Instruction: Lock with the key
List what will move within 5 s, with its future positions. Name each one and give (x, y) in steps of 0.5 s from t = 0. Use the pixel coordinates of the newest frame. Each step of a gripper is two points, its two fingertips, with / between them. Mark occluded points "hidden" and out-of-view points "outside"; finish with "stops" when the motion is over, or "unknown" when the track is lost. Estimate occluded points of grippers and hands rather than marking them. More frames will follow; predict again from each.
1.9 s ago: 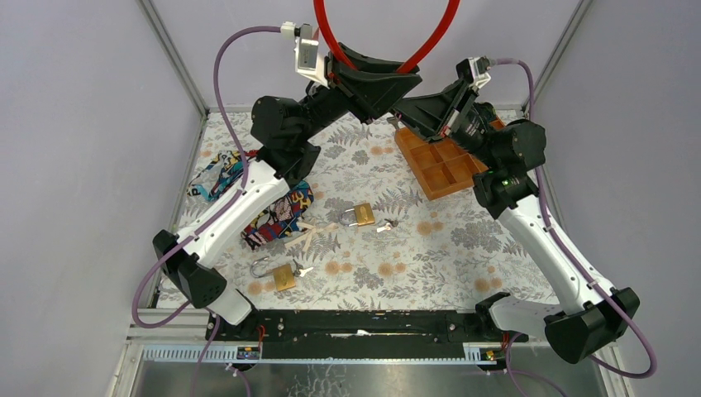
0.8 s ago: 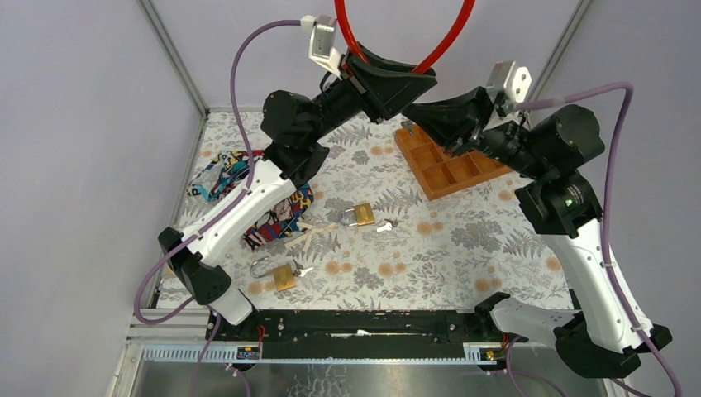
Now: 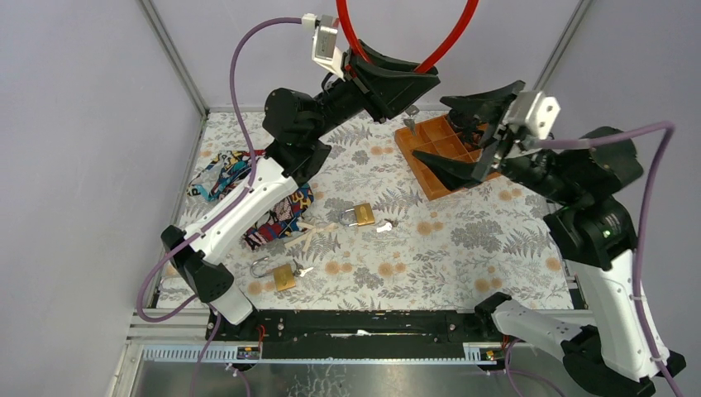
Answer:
red cable lock: (406, 26) (412, 28) (416, 30) (420, 32) (437, 32) (424, 26) (323, 32) (376, 131) (380, 168) (387, 185) (416, 252)
cable lock keys: (411, 117) (412, 116) (410, 122) (408, 130) (407, 134) (409, 141) (405, 189) hidden (436, 273) stops
robot's left gripper: (427, 60)/(429, 67) (430, 66)/(432, 74) (431, 70)/(433, 78) (432, 72)/(434, 80) (438, 73)/(439, 81) (418, 22)/(420, 30) (368, 60)/(371, 70) (372, 182)/(375, 188) (369, 216)/(372, 221) (370, 217)/(379, 237) (331, 200)/(344, 230)
robot's right gripper: (411, 146)/(437, 97) (398, 125)/(411, 99) (405, 123)/(412, 110) (406, 117)/(408, 114) (413, 120)/(413, 120) (409, 140)/(409, 140) (401, 204)/(401, 204) (423, 267)/(432, 271) (415, 181)/(437, 178) (411, 175)/(413, 175) (443, 252)/(447, 253)

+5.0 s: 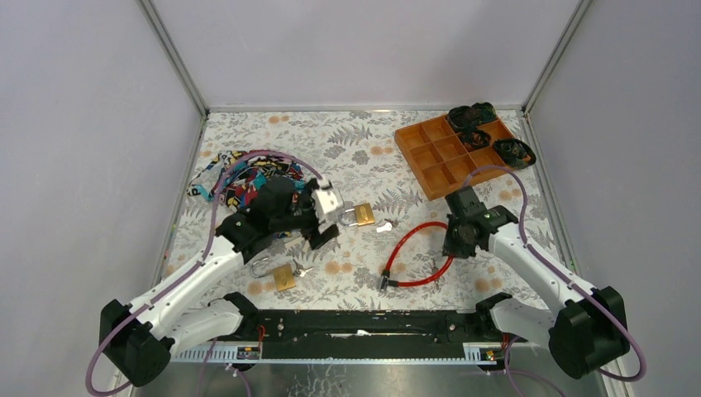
large brass padlock: (276, 274) (276, 274) (276, 274) (276, 274) (276, 274) hidden hidden hidden hidden (350, 211) (352, 204)
silver padlock keys: (302, 270) hidden hidden hidden hidden hidden hidden hidden hidden (386, 222) (389, 223)
robot's left gripper: (329, 204)/(340, 234) (285, 253)/(279, 284) (289, 264)/(283, 294) (290, 262)/(288, 291) (289, 265)/(288, 290) (297, 259)/(295, 285) (316, 239)/(315, 265) (320, 232)/(322, 257) (322, 223)/(328, 247) (327, 217)/(332, 248) (331, 182)/(332, 216)
robot's right gripper: (444, 253)/(448, 254) (441, 231)/(472, 243) (438, 228)/(470, 239) (437, 226)/(468, 238) (438, 225)/(469, 237) (432, 221)/(460, 232) (324, 239)/(345, 241) (313, 237)/(333, 241) (314, 235)/(330, 241) (327, 230)/(333, 232) (355, 205)/(358, 204)

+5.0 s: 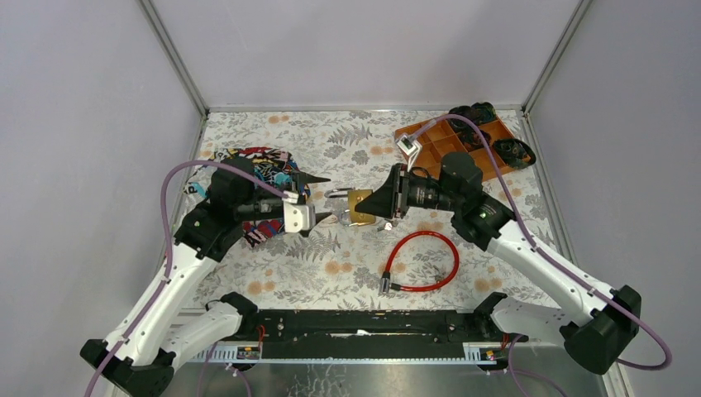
large brass padlock: (352, 203) (358, 205) (359, 205) (363, 202) (363, 208) (364, 212) (369, 210) (381, 187) (380, 184) (383, 187) (385, 190)
robot's left gripper: (332, 182)/(333, 214) (339, 202)/(339, 211) (343, 197)/(344, 214) (348, 207)/(348, 208) (345, 216)/(345, 216) (346, 218)/(346, 218) (348, 216)/(348, 219) (348, 185)/(352, 217) (355, 174)/(358, 197) (360, 189)/(360, 189) (360, 192)/(360, 192)
robot's right gripper: (355, 206)/(358, 204) (357, 204)/(358, 201) (358, 203)/(359, 198) (360, 198)/(362, 193) (376, 217)/(387, 188) (364, 217)/(370, 193) (365, 213)/(366, 208) (385, 179)/(386, 174) (386, 178)/(386, 173) (387, 184)/(387, 178) (387, 197)/(390, 175)

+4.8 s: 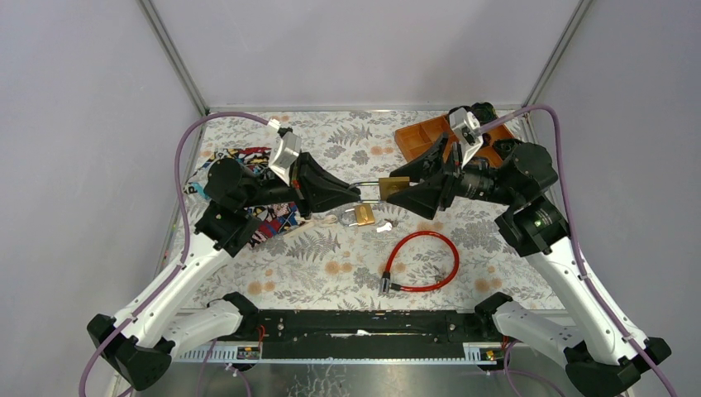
large brass padlock: (384, 190) (387, 190) (391, 191) (396, 191) (405, 191) (417, 184) (427, 169) (427, 163) (416, 169) (423, 169) (418, 179)
robot's left gripper: (360, 192)/(360, 192) (362, 192)/(362, 193) (365, 193)/(365, 194) (374, 196)/(374, 196) (384, 199)/(384, 200) (397, 192)/(397, 192) (413, 169)/(413, 170) (411, 154)/(411, 154) (401, 172)/(402, 173) (411, 163)/(411, 164) (407, 177)/(407, 180)
robot's right gripper: (387, 196)/(390, 174) (385, 193)/(386, 178) (385, 193)/(384, 187) (391, 192)/(390, 184) (397, 192)/(396, 183) (406, 185)/(406, 176) (417, 165)/(418, 156) (409, 158)/(411, 149) (393, 176)/(393, 168) (401, 169)/(401, 160) (399, 186)/(400, 178)

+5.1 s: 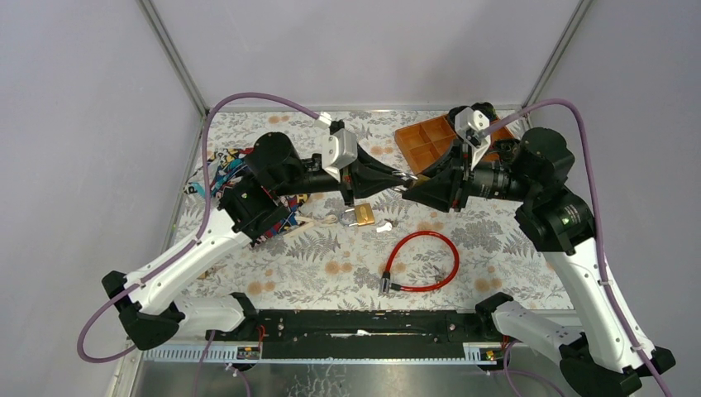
large brass padlock: (416, 182) (397, 202) (391, 210) (391, 209) (381, 205) (334, 213) (326, 252) stops
robot's left gripper: (407, 179)/(407, 182) (393, 196)/(393, 198) (386, 200)/(386, 203) (386, 200)/(386, 202) (375, 175)/(375, 178) (330, 203)/(331, 205) (328, 241)/(328, 242) (311, 236)/(323, 250) (219, 206)/(234, 230) (203, 234)/(200, 261) (198, 231)/(194, 259)
robot's right gripper: (399, 189)/(400, 181) (403, 203)/(417, 170) (403, 235)/(413, 210) (399, 220)/(402, 211) (402, 216)/(402, 216) (390, 243)/(390, 243) (350, 267)/(350, 267) (343, 259)/(351, 259) (342, 243)/(366, 236) (350, 245)/(375, 236) (353, 247)/(377, 237)

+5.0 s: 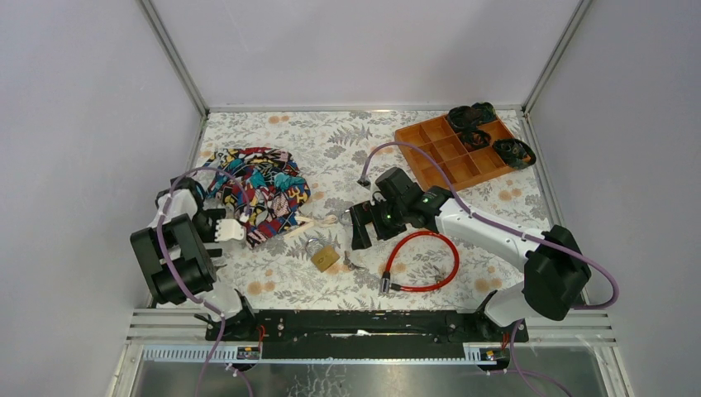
long-shackle brass padlock: hidden hidden hidden hidden hidden hidden (273, 244) (274, 244) (276, 244) (297, 232) (307, 220)
robot's left gripper: (198, 231)/(195, 259) (203, 251)/(197, 277) (202, 250)/(198, 278) (201, 251)/(200, 269) (217, 237)/(220, 255) (250, 233)/(252, 253) (275, 235)/(276, 255) (274, 233)/(277, 252) (273, 231)/(276, 255) (269, 224)/(270, 253) (282, 213)/(285, 244)
robot's right gripper: (353, 247)/(377, 237) (356, 249)/(380, 237) (358, 244)/(382, 233) (358, 244)/(382, 233) (350, 233)/(376, 225) (301, 222)/(324, 225) (272, 230)/(290, 238) (265, 237)/(277, 243) (269, 241)/(275, 244) (298, 225)/(302, 228) (314, 210)/(317, 212)

